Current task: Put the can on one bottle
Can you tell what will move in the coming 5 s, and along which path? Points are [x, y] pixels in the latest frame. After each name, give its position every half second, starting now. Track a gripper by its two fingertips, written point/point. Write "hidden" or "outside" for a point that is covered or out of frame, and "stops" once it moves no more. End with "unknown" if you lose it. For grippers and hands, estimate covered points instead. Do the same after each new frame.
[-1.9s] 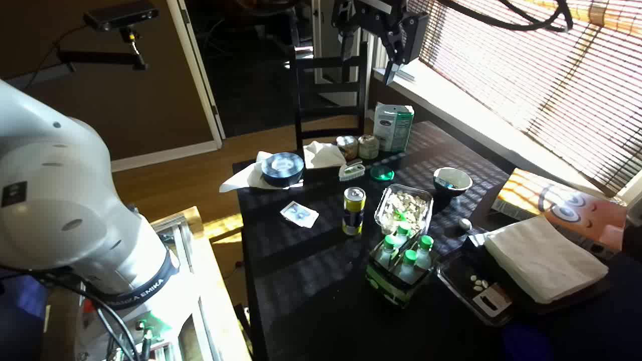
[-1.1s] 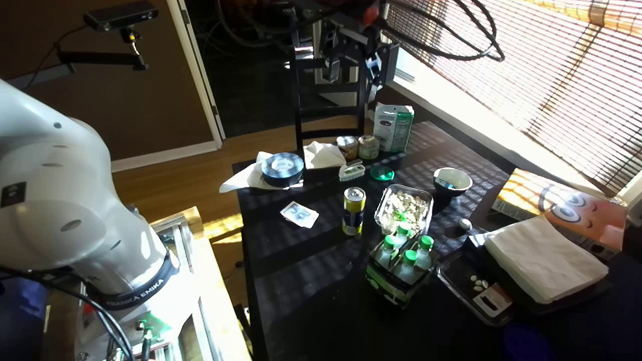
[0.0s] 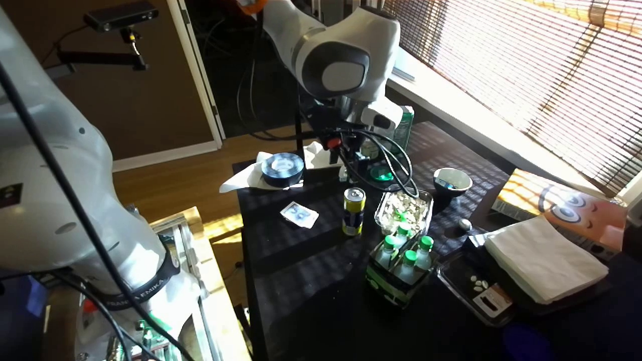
yellow and blue can: [353, 212] [353, 212] [353, 212] [353, 212] [353, 212] [353, 212] [353, 212] [351, 208] [349, 204] [352, 195] [373, 190]
gripper: [349, 186]/[334, 164] [357, 182]/[342, 161] [354, 196]/[340, 177] [354, 202]/[341, 183] [358, 207]/[346, 187] [360, 205]/[350, 185] [361, 207]/[351, 187] [359, 206]/[353, 192] [357, 206]/[349, 192] [360, 191]/[349, 176] [383, 187]/[371, 172]

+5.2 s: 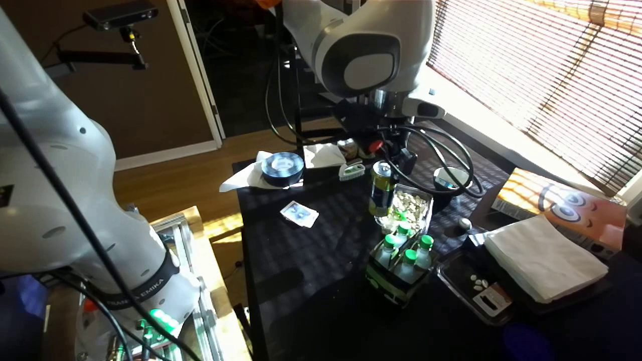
yellow and blue can: [382, 189] [396, 177] [408, 189] [408, 192] [405, 200] [409, 200] stops
gripper: [394, 183]/[380, 168] [411, 169]/[395, 154] [423, 178]/[406, 164] [423, 184]/[406, 168] [422, 191]/[406, 175] [425, 190]/[410, 173] stops

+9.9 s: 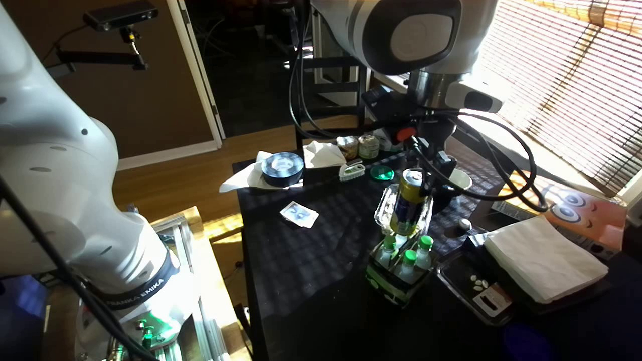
gripper: [425, 195]/[412, 176] [425, 195]/[411, 176] [423, 195]/[410, 177] [423, 195]/[410, 177] [423, 195]/[410, 177] [423, 195]/[409, 177] [423, 195]/[409, 178] [422, 195]/[409, 178] [426, 198]/[406, 171] [435, 191]/[414, 165] [453, 168]/[428, 143]

